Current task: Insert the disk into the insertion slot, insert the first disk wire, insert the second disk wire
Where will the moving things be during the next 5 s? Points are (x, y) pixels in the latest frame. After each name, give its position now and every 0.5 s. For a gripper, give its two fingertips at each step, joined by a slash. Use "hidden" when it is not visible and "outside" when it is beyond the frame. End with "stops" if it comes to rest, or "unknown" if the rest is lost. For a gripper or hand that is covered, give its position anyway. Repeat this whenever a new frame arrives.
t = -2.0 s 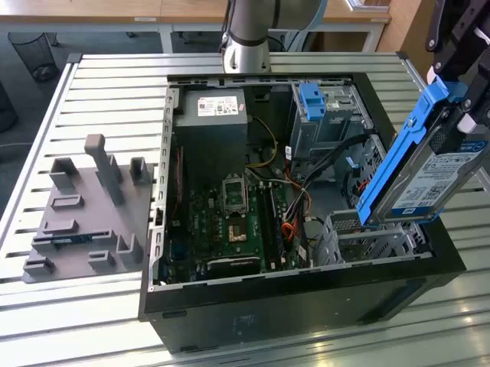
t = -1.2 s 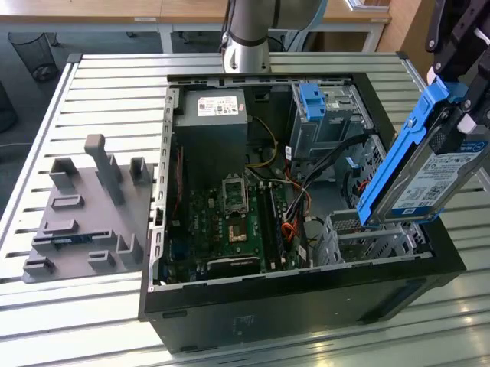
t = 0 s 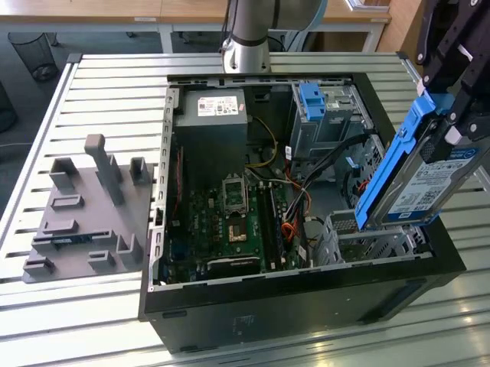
hard disk in blue caddy: (426, 165) (421, 167) (416, 168) (411, 169) (407, 170) (404, 171) (402, 171) (400, 172) (398, 173) stops
black Robotiq gripper: (433, 158)/(428, 144) (426, 161)/(420, 146) (419, 163)/(414, 149) (413, 165)/(408, 151) (409, 166)/(404, 152) (406, 167)/(400, 153) (402, 168)/(397, 154) (399, 168)/(394, 155) (397, 169)/(392, 155) (395, 170)/(390, 156) (393, 170)/(388, 157)

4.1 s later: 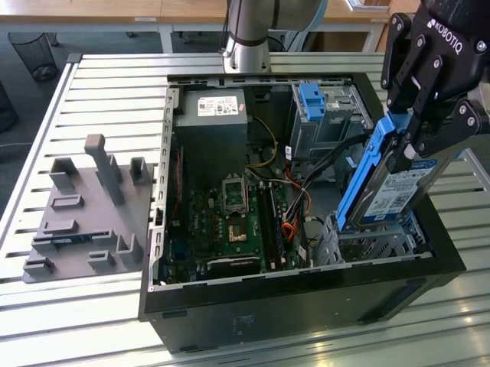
hard disk in blue caddy: (397, 173) (396, 174) (394, 174) (393, 176) (392, 177) (391, 178) (390, 180) (389, 182) (388, 184) (387, 186) (386, 188)
black Robotiq gripper: (397, 169)/(391, 155) (395, 170)/(389, 156) (393, 171)/(387, 157) (392, 171)/(386, 158) (390, 172)/(385, 159) (389, 173)/(385, 160) (388, 176)/(383, 162) (387, 178)/(382, 165) (386, 180)/(381, 167) (384, 182)/(380, 169) (383, 184)/(379, 171)

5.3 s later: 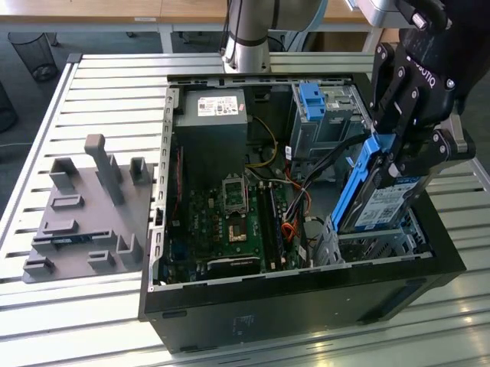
hard disk in blue caddy: (385, 189) (384, 191) (382, 193) (381, 196) (379, 198) (378, 200) (378, 202) (377, 204) (376, 206) stops
black Robotiq gripper: (383, 185)/(378, 172) (382, 188)/(377, 175) (380, 190)/(376, 177) (379, 193)/(375, 180) (378, 195)/(373, 182) (376, 197)/(372, 184) (375, 199)/(371, 186) (374, 201)/(370, 188) (373, 203)/(369, 190) (372, 206)/(368, 193) (371, 207)/(367, 194)

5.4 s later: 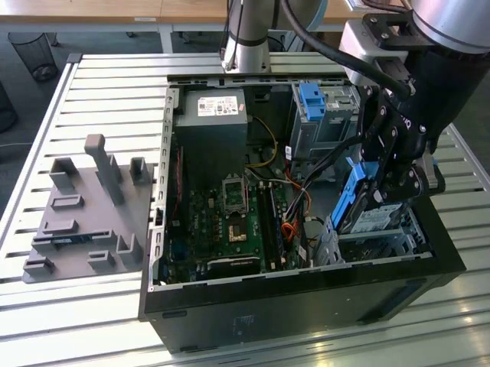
hard disk in blue caddy: (373, 210) (372, 212) (371, 215) (369, 218) (368, 220) (367, 222) (366, 225) (360, 236) (352, 250) stops
black Robotiq gripper: (370, 209)/(366, 196) (368, 211)/(365, 198) (367, 213)/(363, 200) (365, 217)/(361, 204) (364, 219)/(360, 206) (362, 222)/(358, 209) (361, 224)/(357, 211) (361, 226)/(356, 210) (360, 227)/(356, 208) (358, 221)/(356, 212) (358, 218)/(357, 213)

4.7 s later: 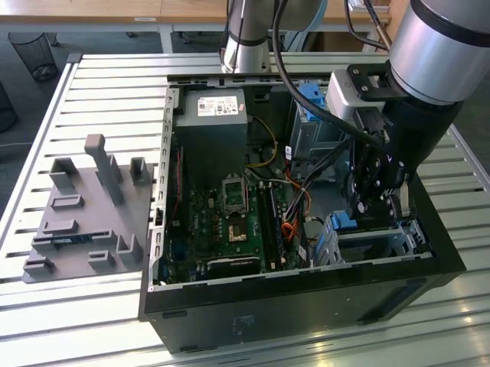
black Robotiq gripper: (358, 219)/(356, 213) (359, 218)/(357, 213) (360, 218)/(358, 213) (361, 218)/(359, 212) (362, 217)/(360, 212) (364, 217)/(363, 212) (367, 217)/(366, 211) (370, 216)/(369, 210) (373, 212)/(371, 207) (375, 208)/(373, 203) (377, 205)/(376, 199)

